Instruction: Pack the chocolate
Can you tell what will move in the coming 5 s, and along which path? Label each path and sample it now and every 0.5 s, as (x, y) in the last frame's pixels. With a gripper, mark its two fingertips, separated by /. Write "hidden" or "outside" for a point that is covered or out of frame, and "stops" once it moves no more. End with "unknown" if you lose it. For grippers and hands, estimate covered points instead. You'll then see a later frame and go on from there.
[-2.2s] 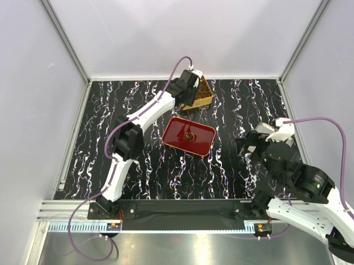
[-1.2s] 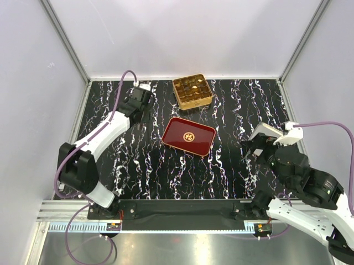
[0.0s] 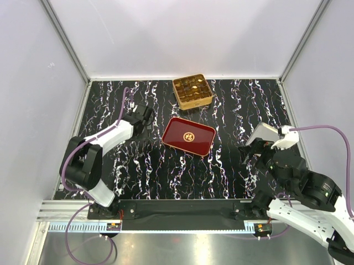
yellow bear-print tin lid: (268, 145) (268, 145) (268, 145) (268, 145) (268, 145) (267, 144) (263, 141) (245, 114) (217, 87) (200, 80) (193, 80)
robot's left gripper: (134, 140)/(146, 139) (130, 145)/(145, 144) (137, 115)/(156, 114) (141, 133)/(158, 134) (145, 136)/(161, 138) (145, 136)/(161, 139) (151, 135)/(166, 139) (153, 120)/(167, 125) (165, 100)/(172, 101) (179, 85)/(178, 85) (190, 83)/(184, 80)
robot's right gripper: (240, 147)/(259, 149) (238, 147)/(258, 149) (230, 123)/(247, 126) (247, 121)/(255, 125) (247, 133)/(253, 136) (248, 134)/(252, 137) (248, 134)/(248, 134) (239, 105)/(239, 105) (213, 87)/(213, 87) (202, 84)/(202, 84) (200, 84)/(200, 84)

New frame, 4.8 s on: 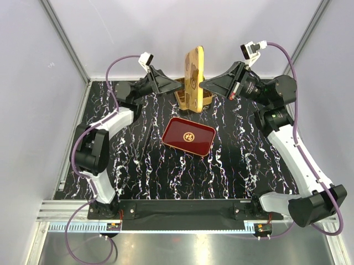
yellow bear-print tin lid: (194, 79) (192, 81) (191, 84) (197, 94) (201, 89) (201, 76) (206, 74) (212, 71) (214, 76) (216, 78) (213, 77)
robot's left gripper: (185, 85)/(181, 83) (191, 83)/(185, 78) (184, 78)/(182, 76) (184, 82)/(184, 81) (171, 85)/(172, 80) (159, 81)/(165, 74) (164, 89)/(171, 85) (175, 95)/(181, 93) (175, 101)/(180, 99) (178, 103)/(182, 101) (177, 107)/(181, 105)
robot's right gripper: (200, 84)/(200, 84) (199, 85)/(199, 85) (201, 88)/(201, 88) (204, 96)/(206, 97) (211, 85)/(211, 86) (206, 74)/(206, 75) (204, 68)/(204, 68) (215, 70)/(216, 71) (217, 76)/(218, 76) stops

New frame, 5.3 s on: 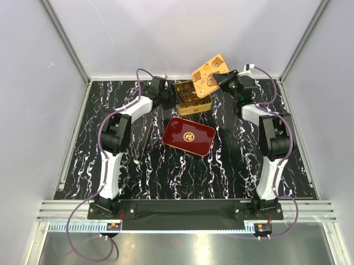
yellow bear-print tin lid: (211, 76) (196, 80) (192, 83) (191, 89) (190, 92) (194, 92) (197, 93) (198, 95) (200, 94) (201, 89) (196, 85)
robot's left gripper: (175, 106)/(183, 102) (165, 85)/(172, 80) (172, 96)/(177, 91) (172, 97)/(178, 92) (173, 97)/(177, 94) (174, 94)/(178, 92) (173, 94)/(176, 91) (172, 95)/(176, 91) (172, 96)/(176, 92) (172, 95)/(176, 92) (172, 93)/(177, 89)
robot's right gripper: (214, 75)/(214, 76) (198, 80)/(198, 81) (196, 83)/(196, 84) (196, 87)/(196, 88) (196, 92)/(197, 95) (201, 92)/(203, 95) (203, 95)/(205, 98) (205, 95)/(208, 100) (206, 96)/(210, 101) (206, 91)/(207, 92) (200, 86)/(200, 87)

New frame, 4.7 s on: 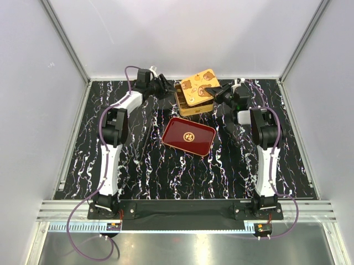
yellow bear-print tin lid: (200, 87) (194, 84) (192, 87) (193, 90) (193, 91) (193, 92) (194, 93) stops
robot's right gripper: (206, 89)/(206, 90) (198, 86)/(198, 87) (197, 88)/(197, 89) (197, 91)/(197, 92) (198, 92)/(199, 95) (204, 92)/(205, 96) (212, 95)/(214, 100) (217, 100)/(220, 105) (216, 89)/(221, 95) (213, 98)/(216, 101) (213, 100)/(216, 102)

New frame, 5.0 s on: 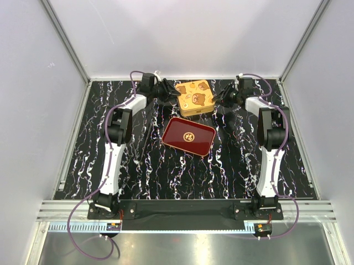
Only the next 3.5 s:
robot's left gripper: (177, 97)/(180, 94) (175, 96)/(178, 92) (174, 92)/(177, 88) (177, 90)/(180, 87) (167, 86)/(172, 82) (159, 95)/(172, 96) (153, 111)/(167, 116) (151, 114)/(166, 118)
robot's right gripper: (213, 100)/(216, 102) (211, 100)/(215, 104) (209, 75)/(209, 75) (198, 89)/(198, 89) (200, 82)/(205, 89) (222, 89)/(237, 94) (229, 114)/(245, 120) (232, 115)/(249, 121)

